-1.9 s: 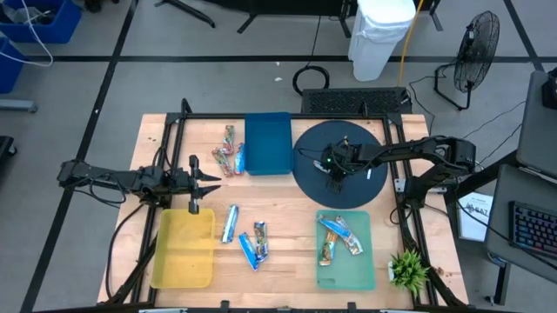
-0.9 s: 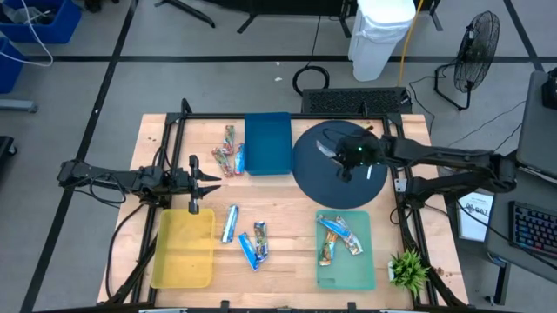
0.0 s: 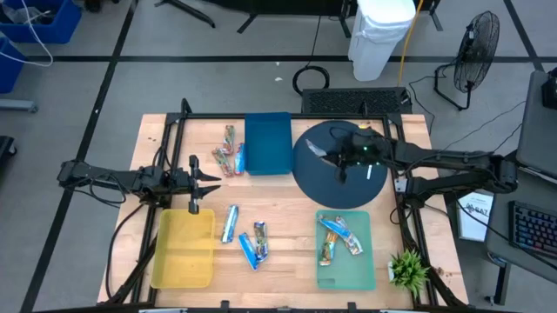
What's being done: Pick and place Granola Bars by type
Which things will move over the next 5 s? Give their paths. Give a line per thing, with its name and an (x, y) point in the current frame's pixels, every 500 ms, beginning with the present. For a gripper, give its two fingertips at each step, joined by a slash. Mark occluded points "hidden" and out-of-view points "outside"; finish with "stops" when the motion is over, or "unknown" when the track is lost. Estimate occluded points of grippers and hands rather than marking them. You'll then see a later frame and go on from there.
blue-wrapped granola bar: (319, 152) (316, 160) (317, 180) (331, 215) (342, 237) (341, 239) (340, 243) (341, 251) (343, 257) (345, 259) (347, 260)
robot's right gripper: (323, 155)/(323, 155) (315, 167)/(315, 167) (318, 181)/(318, 181) (331, 219)/(331, 219) (345, 246)/(345, 246) (341, 238)/(341, 238) (344, 246)/(344, 246) (343, 254)/(343, 254) (341, 259)/(341, 256) (341, 258)/(338, 249) (343, 216)/(342, 208)

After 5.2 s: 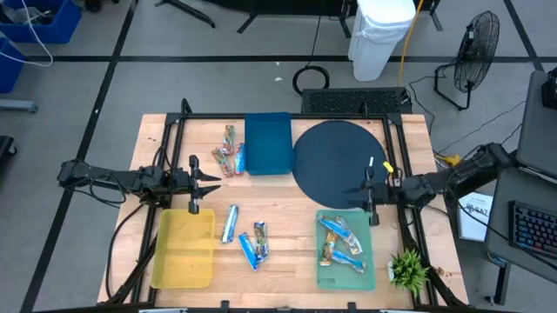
robot's left gripper: (222, 180)/(222, 186) (222, 180)/(222, 186) (222, 180)/(222, 186) (222, 180)/(222, 186) (222, 180)/(222, 186) (220, 177)/(219, 183) (217, 165)/(218, 170) (207, 148)/(210, 150) (211, 160)/(223, 162) (217, 163)/(229, 163) (218, 164)/(230, 165)
robot's right gripper: (344, 201)/(344, 193) (345, 185)/(344, 177) (349, 178)/(348, 171) stops

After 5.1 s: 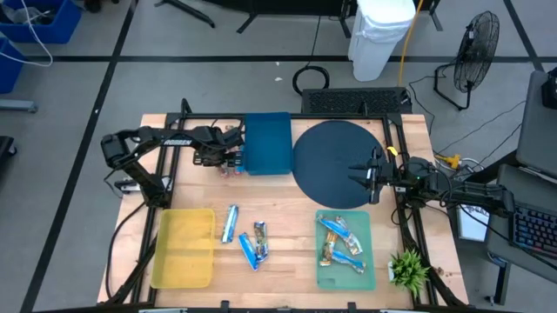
red and silver granola bar: (221, 163) (225, 167) (215, 168) (214, 167) (216, 163) (225, 148) (246, 137) (261, 136) (262, 140) (263, 138) (264, 132)
robot's left gripper: (217, 164)/(229, 165) (216, 171)/(228, 171) (207, 166)/(220, 165) (208, 168)/(216, 168) (214, 163)/(215, 163) (218, 146)/(218, 146) (257, 130)/(257, 130) (262, 130)/(262, 130) (264, 136)/(265, 137) (263, 136)/(266, 138) (255, 135)/(261, 140)

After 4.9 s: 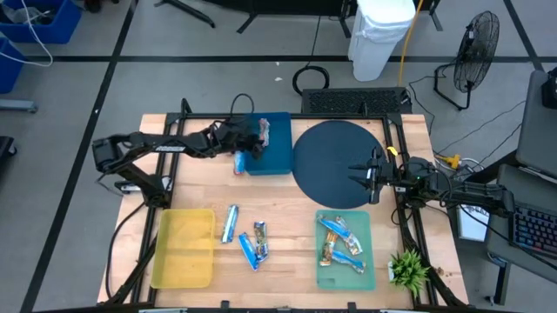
red and silver granola bar: (264, 132) (264, 132) (264, 132) (264, 132) (263, 131) (250, 133) stops
red and silver granola bar: (228, 140) (228, 140) hidden hidden hidden hidden hidden hidden (232, 142) (242, 135) (250, 132)
robot's left gripper: (259, 136)/(265, 140) (229, 141)/(237, 143) (224, 143)/(232, 145) (229, 151)/(237, 152) (226, 153)/(234, 155) (223, 155)/(231, 157) (225, 159)/(227, 159) (222, 159)/(223, 159) (221, 145)/(221, 146) (235, 134)/(235, 134) (246, 128)/(246, 128)

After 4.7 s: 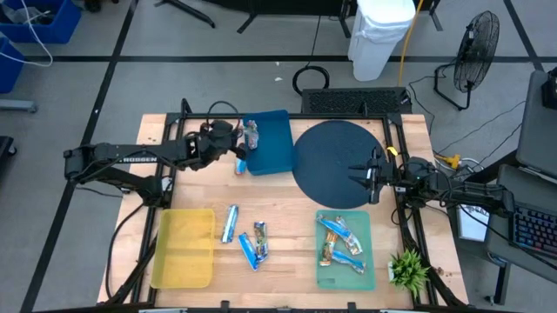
red and silver granola bar: (246, 131) (252, 133) (260, 128) (268, 123) (271, 140) (274, 156) (275, 156) (277, 156) (276, 157) (269, 165) (270, 165)
robot's left gripper: (240, 130)/(240, 130) (247, 128)/(247, 128) (258, 123)/(258, 123) (259, 114)/(259, 114) (268, 136)/(268, 136) (273, 150)/(273, 150) (272, 149)/(274, 151) (274, 148)/(275, 150) (274, 148)/(276, 149) (276, 146)/(278, 148) (258, 157)/(260, 158)

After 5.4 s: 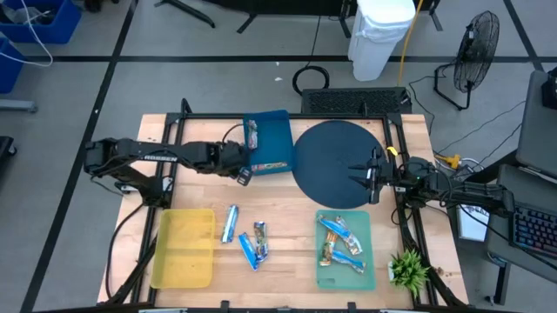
blue-wrapped granola bar: (241, 159) (241, 159) (241, 159) (241, 160) (241, 160) (241, 161) (237, 156) (233, 150) (236, 141) (248, 127) (256, 118)
robot's left gripper: (238, 166)/(240, 168) (235, 168)/(241, 171) (232, 163)/(243, 168) (235, 167)/(245, 171) (236, 168)/(246, 171) (239, 172)/(243, 173) (238, 173)/(238, 173) (229, 163)/(230, 163) (241, 152)/(242, 152) (262, 137)/(263, 137) (262, 130)/(262, 130)

